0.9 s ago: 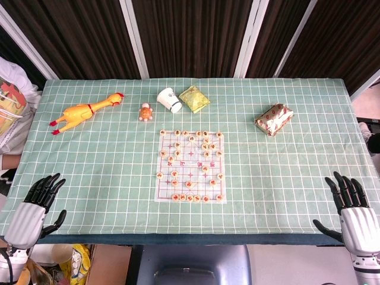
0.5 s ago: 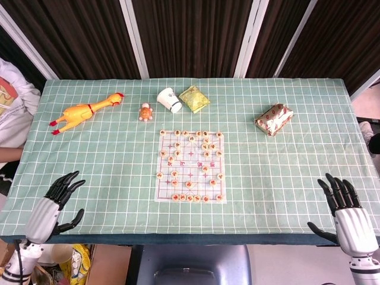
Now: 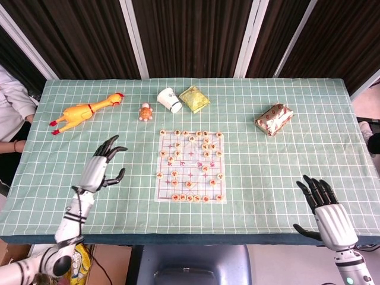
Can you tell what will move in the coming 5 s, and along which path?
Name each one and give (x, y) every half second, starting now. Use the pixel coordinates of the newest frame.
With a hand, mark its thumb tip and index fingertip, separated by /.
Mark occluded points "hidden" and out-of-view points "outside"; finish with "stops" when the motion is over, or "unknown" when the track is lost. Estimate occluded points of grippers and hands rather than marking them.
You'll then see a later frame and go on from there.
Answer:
round wooden xiangqi piece (red chariot): (170, 160) (170, 160) (170, 160) (170, 160) (170, 160) (170, 160) (174, 159) (182, 164) (183, 160) (181, 157) (184, 164)
left robot hand: (124, 169)/(127, 149) (145, 159)/(148, 142) (155, 160)/(158, 148) (164, 163)/(167, 154) (169, 165)/(172, 156) (171, 165)/(173, 156) (175, 163)/(176, 155) (184, 168)/(185, 160) (185, 164)/(185, 156) (183, 162)/(183, 154) (185, 168)/(186, 160)
right robot hand: (294, 225)/(297, 182) (294, 223)/(298, 180) (298, 223)/(304, 179) (302, 222)/(309, 177) (304, 222)/(312, 177) (305, 222)/(313, 178) (305, 223)/(313, 178) (307, 224)/(315, 178) (307, 224)/(316, 179) (307, 224)/(315, 179) (302, 226)/(308, 181)

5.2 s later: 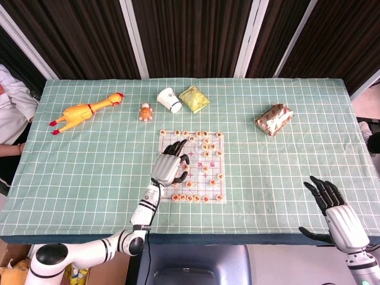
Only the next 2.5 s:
round wooden xiangqi piece (red chariot): (185, 167) (166, 182) (166, 187) (168, 188) stops
left robot hand: (186, 172)/(188, 164) (167, 187)/(169, 179) (166, 191)/(168, 184) (168, 193)/(171, 183) (165, 193)/(171, 179) (159, 193)/(166, 176)

